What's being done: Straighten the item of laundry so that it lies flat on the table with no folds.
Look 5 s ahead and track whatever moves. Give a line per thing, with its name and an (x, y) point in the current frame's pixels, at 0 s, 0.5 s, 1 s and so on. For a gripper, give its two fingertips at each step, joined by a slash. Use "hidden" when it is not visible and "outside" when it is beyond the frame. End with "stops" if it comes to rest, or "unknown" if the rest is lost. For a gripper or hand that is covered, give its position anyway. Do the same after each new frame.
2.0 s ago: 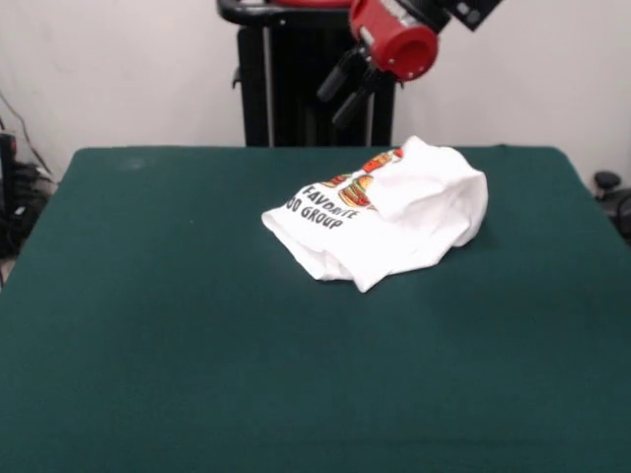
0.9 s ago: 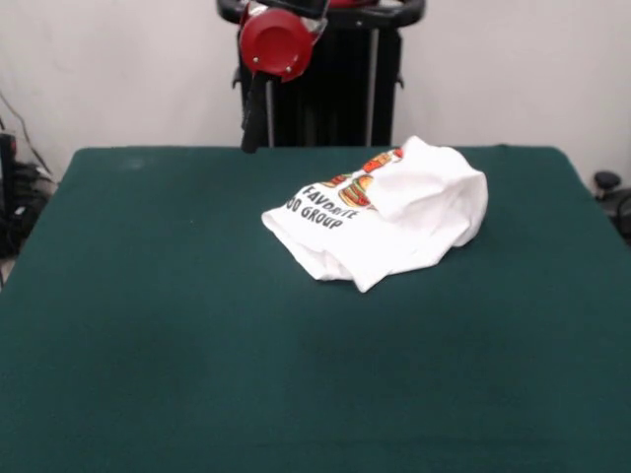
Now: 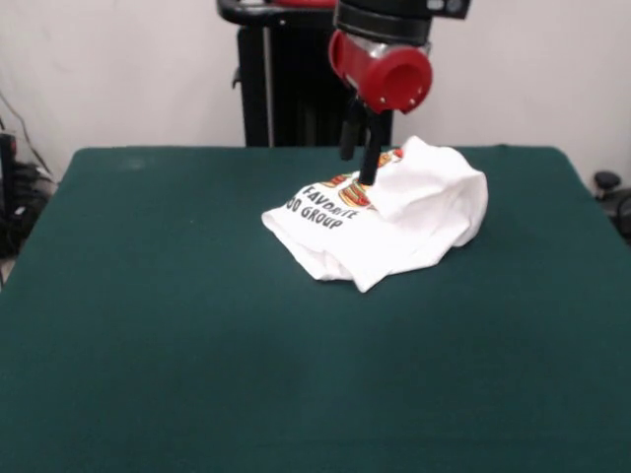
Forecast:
white printed t-shirt: (383, 213) (383, 213) (383, 213) (383, 214) (383, 215) (384, 216) (385, 216) (355, 215) (297, 213) (234, 206) (183, 192)
gripper: (360, 179)/(346, 160) (371, 219)/(351, 197) (380, 240)/(358, 217) (362, 260)/(342, 236) (354, 279)/(335, 257) (339, 261)/(338, 259) (347, 253)/(347, 253) (271, 224)/(271, 224) (184, 189)/(184, 189) (111, 158)/(111, 158) (88, 90)/(88, 90)

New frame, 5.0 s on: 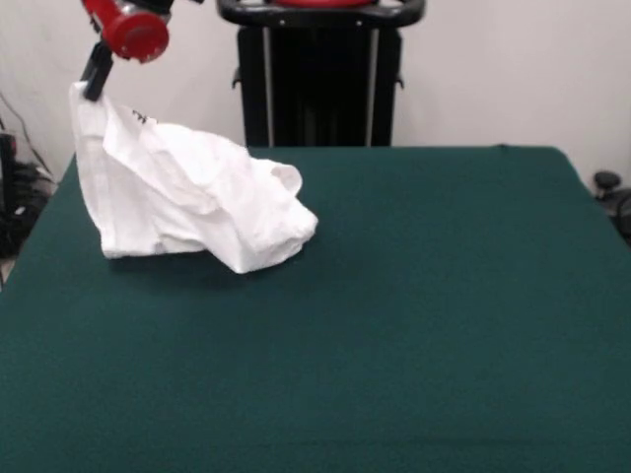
white printed t-shirt: (183, 192) (225, 171) (280, 166) (351, 147) (364, 108) (348, 113) (385, 98) (425, 91) (498, 97) (504, 118) (484, 151)
gripper: (88, 90)/(88, 90) (193, 46)/(193, 46) (295, 42)/(295, 42) outside outside outside outside outside outside outside (471, 26)/(471, 26)

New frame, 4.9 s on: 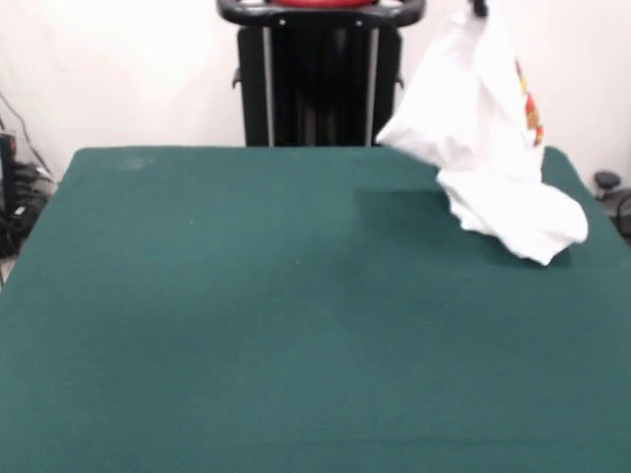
white printed t-shirt: (485, 146) (479, 172) (472, 175) (440, 174) (385, 185) (323, 198) (279, 216) (250, 234) (242, 244) stops
gripper: (476, 16)/(476, 16) (428, 85)/(428, 85) (364, 112)/(364, 112) (293, 146)/(293, 146) (245, 159)/(245, 159) (170, 155)/(170, 155) (112, 167)/(112, 167) (61, 198)/(52, 177) (47, 183)/(38, 158) (91, 199)/(82, 175) (196, 251)/(181, 226)

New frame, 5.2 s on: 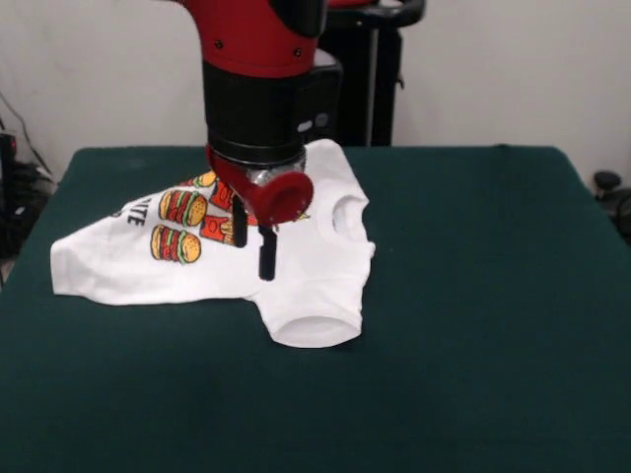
white printed t-shirt: (242, 244) (242, 244) (242, 244) (242, 244) (242, 244) (242, 244) (241, 242) (241, 243) (244, 246) (255, 262) (267, 280)
gripper: (255, 271)/(236, 247) (349, 307)/(324, 282) (325, 332)/(303, 304) (273, 326)/(257, 298) (278, 334)/(262, 307) (290, 315)/(276, 289) (288, 285)/(287, 283) (288, 298)/(288, 298) (308, 306)/(308, 306) (350, 340)/(350, 340) (390, 377)/(390, 377)

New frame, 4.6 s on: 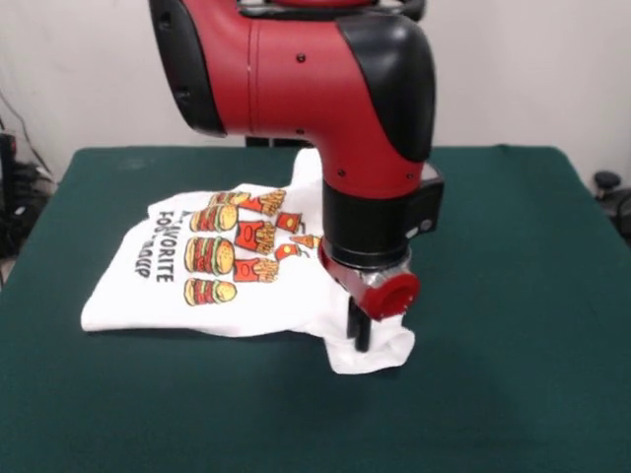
white printed t-shirt: (256, 264) (269, 281) (291, 299) (312, 306) (332, 313) (359, 327) (365, 333) stops
gripper: (351, 341)/(351, 341) (391, 378)/(391, 378) (428, 395)/(428, 395) (463, 386)/(463, 386) (500, 361)/(500, 361) (539, 353)/(539, 353) (532, 383)/(528, 375) (518, 378)/(501, 345) (513, 278)/(499, 248) (406, 202)/(403, 179) (303, 222)/(303, 204)

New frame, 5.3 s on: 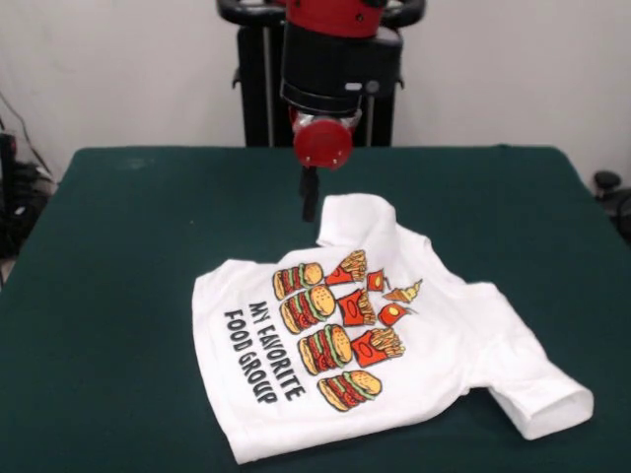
white printed t-shirt: (365, 334) (365, 334) (365, 334) (365, 335) (365, 335) (365, 335) (353, 324) (298, 288) (265, 268) stops
gripper: (303, 216)/(301, 197) (326, 199)/(322, 181) (339, 207)/(333, 188) (344, 227)/(336, 208) (343, 230)/(338, 218) (340, 226)/(340, 226) (327, 220)/(327, 220) (211, 187)/(211, 187) (180, 177)/(180, 177) (207, 188)/(207, 188) (213, 193)/(201, 176)

